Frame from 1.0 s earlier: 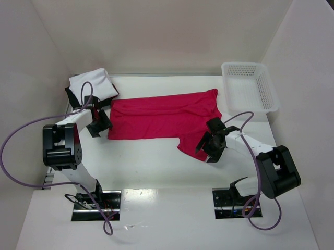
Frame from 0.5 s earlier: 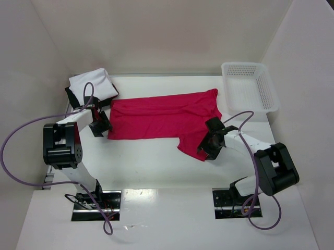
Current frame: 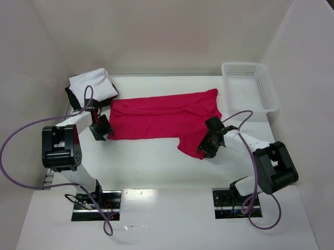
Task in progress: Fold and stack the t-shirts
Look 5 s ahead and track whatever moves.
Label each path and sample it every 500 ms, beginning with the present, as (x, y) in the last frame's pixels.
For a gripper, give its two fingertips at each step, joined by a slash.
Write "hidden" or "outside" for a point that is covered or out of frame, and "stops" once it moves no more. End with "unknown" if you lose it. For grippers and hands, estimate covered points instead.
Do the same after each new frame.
red t-shirt: (169, 119) (169, 119) (169, 113) (168, 109) (168, 106) stops
robot's left gripper: (105, 139)/(113, 135) (110, 138)/(110, 138) (108, 119)/(108, 119) (109, 107)/(109, 107) (110, 103)/(110, 103) (105, 109)/(116, 102) (109, 123)/(120, 116) (112, 120)/(116, 118) (113, 121)/(113, 121) (106, 119)/(111, 117) (108, 116)/(110, 115)
robot's right gripper: (198, 152)/(203, 157) (201, 153)/(201, 153) (205, 122)/(205, 122) (201, 98)/(201, 98) (200, 88)/(200, 88) (192, 77)/(204, 84) (197, 102)/(211, 108) (200, 112)/(212, 117) (209, 114)/(210, 115) (212, 111)/(213, 111) (212, 111)/(212, 111)

